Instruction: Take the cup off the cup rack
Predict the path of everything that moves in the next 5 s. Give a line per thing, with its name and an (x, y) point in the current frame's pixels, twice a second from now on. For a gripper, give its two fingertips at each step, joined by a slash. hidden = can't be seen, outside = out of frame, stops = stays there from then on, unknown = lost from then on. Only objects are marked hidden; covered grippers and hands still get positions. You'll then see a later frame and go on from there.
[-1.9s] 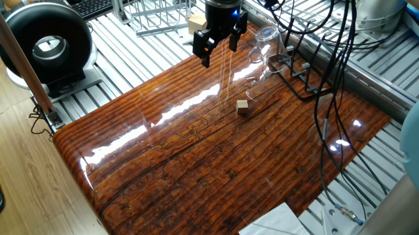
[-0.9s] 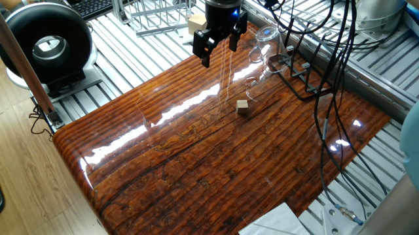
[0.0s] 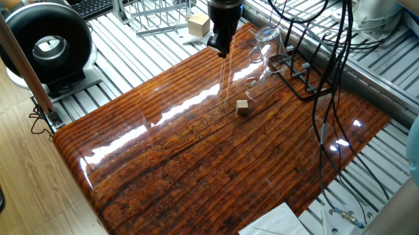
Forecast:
gripper: (223, 55)/(223, 55) (223, 54)/(224, 54) (224, 54)/(224, 54) (228, 53)/(228, 53) (235, 46)/(235, 45) (239, 43)/(239, 43) (254, 40)/(254, 40) (252, 45)/(252, 45) (239, 52)/(239, 52) (233, 51)/(233, 51) (231, 48)/(232, 42)

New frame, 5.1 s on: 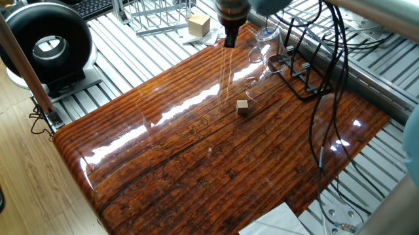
gripper: (231, 47)/(232, 40) (235, 45)/(235, 33) (242, 45)/(240, 31) (249, 46)/(247, 32) (252, 44)/(249, 31) (255, 41)/(252, 28) (255, 37)/(252, 25) (254, 34)/(251, 21) (253, 35)/(249, 19) (250, 40)/(246, 24) (251, 53)/(248, 38)

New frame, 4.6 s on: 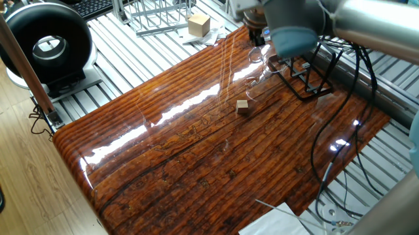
gripper: (250, 43)/(247, 27) (252, 55)/(248, 40) (253, 60)/(249, 45) (255, 60)/(251, 46) (256, 58)/(251, 43) (256, 54)/(250, 41) (255, 52)/(249, 38) (254, 51)/(249, 39) (253, 50)/(250, 42) (252, 46)/(252, 46) (252, 46)/(251, 46)

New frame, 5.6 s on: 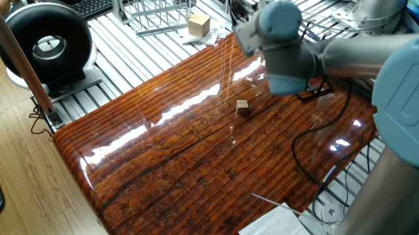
clear glass cup: (270, 53) (271, 47) (270, 41) hidden hidden hidden (259, 33) (257, 37) (255, 47) (244, 60) (228, 73)
gripper: (253, 37)/(253, 37) (255, 24)/(254, 23) (254, 17)/(254, 17) (254, 14)/(254, 14) (253, 11)/(253, 11) (253, 9)/(253, 9) (250, 14)/(250, 14) (246, 28)/(246, 27) (244, 38)/(243, 38) (234, 54)/(234, 53) (219, 67)/(220, 67)

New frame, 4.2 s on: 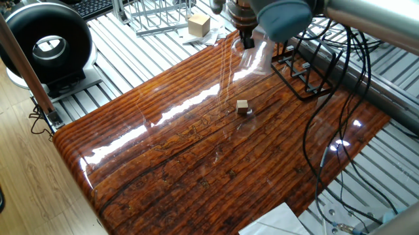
clear glass cup: (253, 52) (237, 65) (221, 78) (205, 91) (191, 91) (181, 93) (172, 99) (167, 102) (165, 105) (165, 108) (164, 110)
gripper: (242, 42)/(242, 42) (230, 58)/(230, 57) (215, 70)/(215, 70) (198, 77)/(198, 76) (184, 79)/(185, 78) (174, 81)/(174, 81) (168, 87)/(169, 87) (163, 91)/(163, 90) (162, 94)/(162, 94) (162, 97)/(162, 97) (161, 99)/(161, 98)

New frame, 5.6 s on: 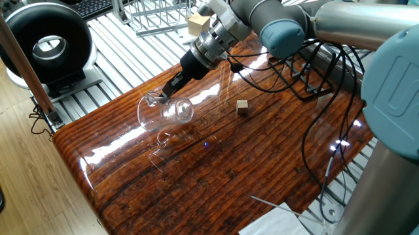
clear glass cup: (164, 110) (163, 111) (162, 111) (160, 111) (157, 110) (153, 113) stops
gripper: (160, 100)/(161, 99) (160, 100)/(160, 100) (158, 101)/(158, 101) (154, 100)/(155, 100) (151, 102)/(151, 102) (148, 104)/(148, 104) stops

